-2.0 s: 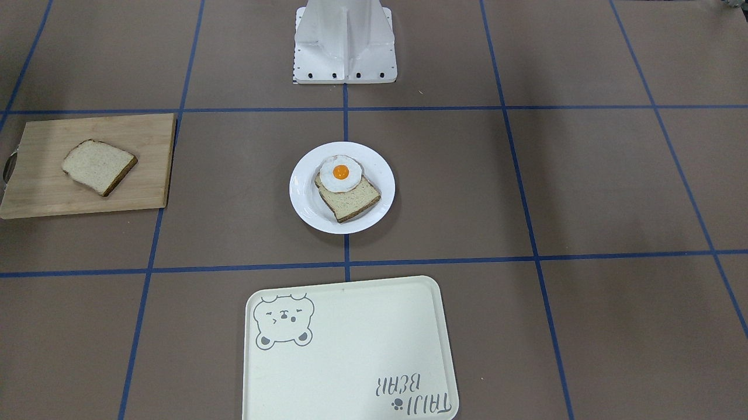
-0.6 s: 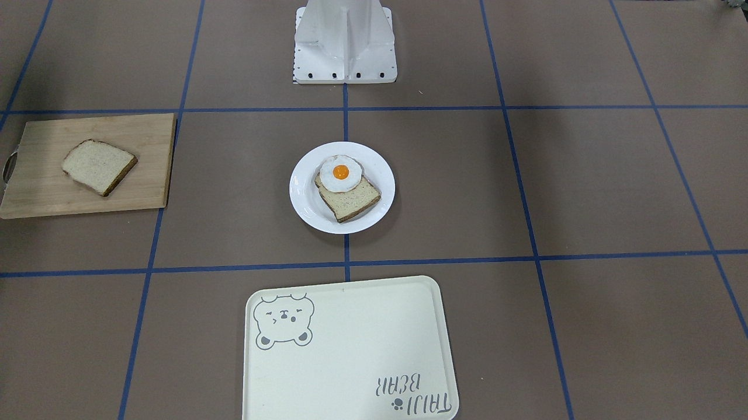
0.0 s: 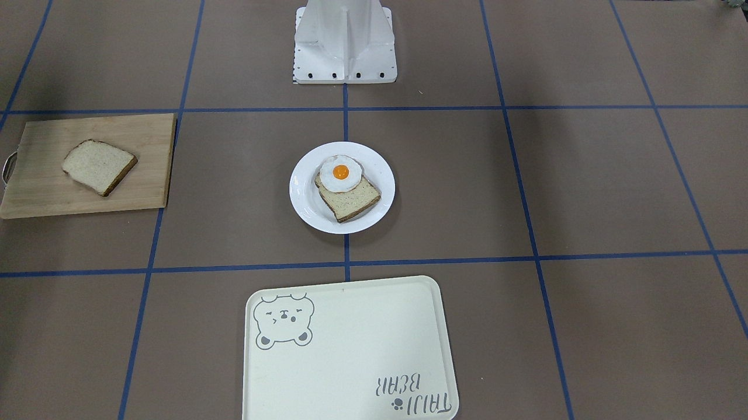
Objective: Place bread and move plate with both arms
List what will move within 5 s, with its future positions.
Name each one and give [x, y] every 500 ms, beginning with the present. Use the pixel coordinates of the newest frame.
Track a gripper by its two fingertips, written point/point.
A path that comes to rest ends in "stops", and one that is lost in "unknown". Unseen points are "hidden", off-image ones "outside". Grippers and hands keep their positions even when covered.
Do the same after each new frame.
robot's right gripper: [7, 164]/outside [75, 160]/[35, 178] [75, 159]/[43, 171] [74, 161]/[47, 171] [78, 162]/[54, 171] [80, 162]/[59, 171] [79, 164]/[58, 171] [74, 167]/[65, 170] [73, 166]/[66, 169] stops

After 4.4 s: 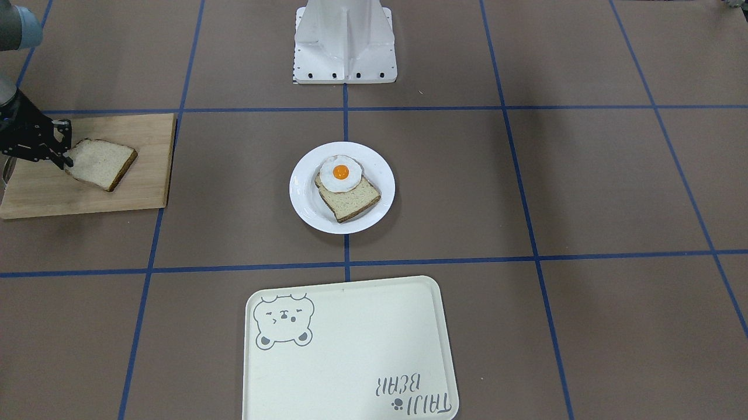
plain bread slice: [101, 163] [99, 160] [97, 158] [94, 155] [84, 153] [85, 157] [104, 168] [195, 172] [286, 176] [331, 177] [336, 177]
robot's right gripper: [68, 165]/[67, 166] [69, 164]/[67, 165] [67, 156]/[65, 157] [57, 151]/[55, 152] [43, 142]/[41, 143] [41, 142]/[39, 143] [59, 155]/[58, 156] [143, 168]/[142, 169] [261, 164]/[259, 166] [319, 155]/[318, 156] [314, 162]/[313, 163]

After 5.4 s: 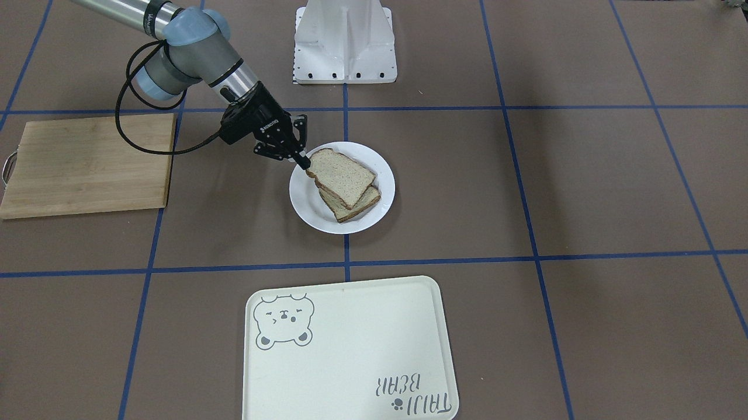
plain bread slice: [340, 177] [340, 178] [339, 179] [339, 180] [339, 180] [339, 180] [337, 180] [334, 180] [331, 181] [326, 180] [320, 179]
robot's left gripper: outside outside outside [687, 162]/[654, 141] [542, 169]/[513, 154] [468, 159]/[440, 147] [407, 161]/[383, 152] [382, 166]/[370, 162] [375, 167]/[370, 165] [369, 170]/[364, 168] [362, 166]/[361, 165]
robot's right gripper: [304, 167]/[303, 167] [306, 163]/[281, 173] [222, 198]/[176, 208] [65, 208]/[11, 220] outside outside outside outside stops

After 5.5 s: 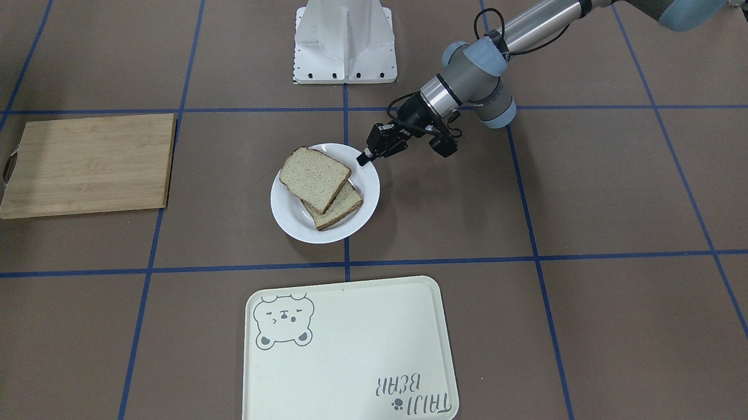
plain bread slice: [314, 178] [321, 254] [327, 329] [329, 368] [326, 363] [323, 359] stops
white round plate: [325, 192] [336, 261] [348, 329] [352, 365] [349, 362] stops
bread slice with fried egg: [328, 198] [340, 267] [352, 336] [357, 371] [353, 367] [349, 363] stops
robot's left gripper: [360, 165]/[359, 165] [367, 200]/[366, 200] [371, 292]/[370, 293] [360, 318]/[359, 319] [368, 286]/[355, 294] [431, 237]/[404, 241] [569, 206]/[527, 200] [746, 194]/[692, 182] outside outside outside

